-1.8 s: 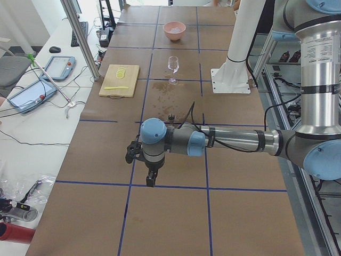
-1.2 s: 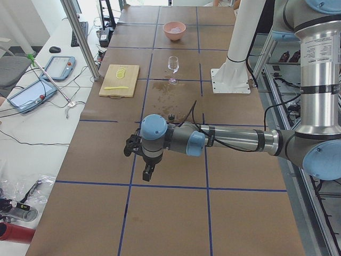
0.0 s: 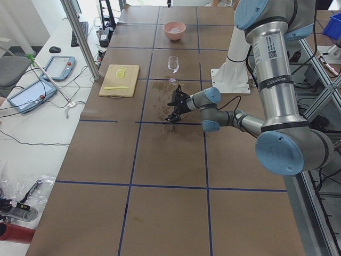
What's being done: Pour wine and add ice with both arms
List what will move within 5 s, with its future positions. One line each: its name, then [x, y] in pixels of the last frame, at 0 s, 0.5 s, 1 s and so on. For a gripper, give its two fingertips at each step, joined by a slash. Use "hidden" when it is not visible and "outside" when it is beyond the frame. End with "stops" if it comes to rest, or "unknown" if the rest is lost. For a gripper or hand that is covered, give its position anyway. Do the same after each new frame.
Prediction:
robot's left gripper: [165, 119]/[168, 106] [173, 121]/[175, 108] [175, 127]/[177, 114] [174, 129]/[176, 116] [173, 131]/[174, 119] [172, 131]/[173, 120] [171, 130]/[172, 122] [171, 130]/[171, 124] stops

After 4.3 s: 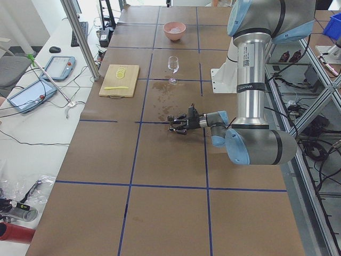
steel jigger: [171, 124] [171, 124] [171, 124] [171, 124] [171, 115] [171, 104] [171, 93] [172, 83] [172, 73] [172, 69] [172, 66]
robot's left gripper: [170, 130]/[170, 124] [169, 129]/[170, 123] [169, 128]/[170, 124] [169, 127]/[169, 124] [169, 120]/[169, 117] [169, 108]/[170, 106] [169, 94]/[170, 92] [170, 82]/[171, 80] [170, 74]/[171, 72] [170, 70]/[171, 69] [170, 67]/[171, 66]

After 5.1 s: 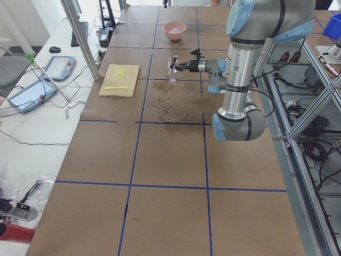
steel jigger: [172, 66] [171, 64] [169, 62] [169, 61] [169, 61] [169, 61] [168, 61] stops
robot's left gripper: [170, 67]/[171, 66] [169, 64]/[170, 64] [167, 63]/[169, 63] [167, 62]/[168, 63] [167, 62]/[168, 63] stops

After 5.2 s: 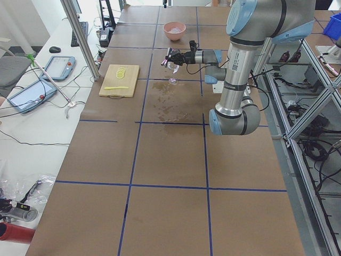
steel jigger: [167, 58] [167, 68] [167, 77] [168, 87] [169, 97] [169, 102] [169, 107] [168, 111] [168, 111] [168, 115] [168, 122]
ice cube: [174, 31] [174, 31] [174, 31] [174, 31] [174, 31] [174, 31] [174, 31] [174, 31] [174, 31] [174, 30] [166, 26]
robot's left gripper: [165, 59]/[166, 61] [164, 60]/[165, 61] [164, 71]/[165, 71] [165, 88]/[166, 86] [166, 99]/[167, 96] [167, 111]/[168, 108] [166, 113]/[167, 111] [166, 113]/[167, 111] [166, 114]/[167, 111] [166, 120]/[167, 117] [167, 127]/[168, 125]
robot's right gripper: [165, 10]/[164, 8] [165, 11]/[164, 8] [165, 11]/[164, 8] [166, 15]/[165, 12] [169, 24]/[168, 19] [175, 29]/[174, 25] [177, 32]/[177, 28] [174, 34]/[174, 30] [175, 33]/[175, 32] [174, 31]/[174, 30] [167, 27]/[167, 26]

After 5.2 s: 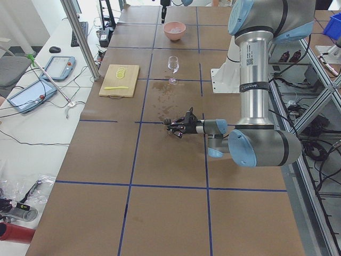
steel jigger: [168, 126] [168, 128] [169, 130] [169, 131] stops
ice cube: [163, 23] [160, 25] [161, 29] [162, 32] [163, 36] [166, 44] [169, 52] [170, 56] [171, 57] [172, 63] [173, 68]
robot's left gripper: [167, 129]/[168, 126] [167, 132]/[168, 130] [167, 135]/[168, 132] [167, 136]/[168, 133] [168, 140]/[171, 129] [171, 147]/[175, 135] [177, 151]/[182, 140] [180, 153]/[187, 142] [180, 150]/[188, 140] [179, 152]/[188, 143] [172, 159]/[183, 151]
robot's right gripper: [163, 26]/[163, 25] [160, 29]/[161, 28] [160, 32]/[161, 31] [161, 35]/[162, 34] [163, 38]/[164, 38] [168, 46]/[169, 45] [170, 54]/[171, 53] [171, 59]/[172, 57] [171, 59]/[173, 58] [170, 59]/[175, 54] [170, 45]/[174, 41]

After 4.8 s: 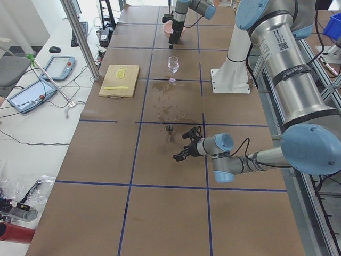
robot's left gripper: [174, 156]/[184, 148] [169, 164]/[181, 154] [158, 163]/[169, 150] [138, 154]/[146, 138] [136, 146]/[144, 131] [132, 154]/[140, 137] [139, 165]/[146, 147] [135, 165]/[144, 148] [137, 170]/[146, 153] [140, 169]/[149, 153] [138, 165]/[148, 149]
robot's right gripper: [171, 51]/[176, 47] [169, 37]/[172, 32] [165, 25]/[166, 20] [165, 17]/[165, 11] [168, 9]/[168, 4] [172, 5]/[171, 1] [173, 5]/[173, 1] stops

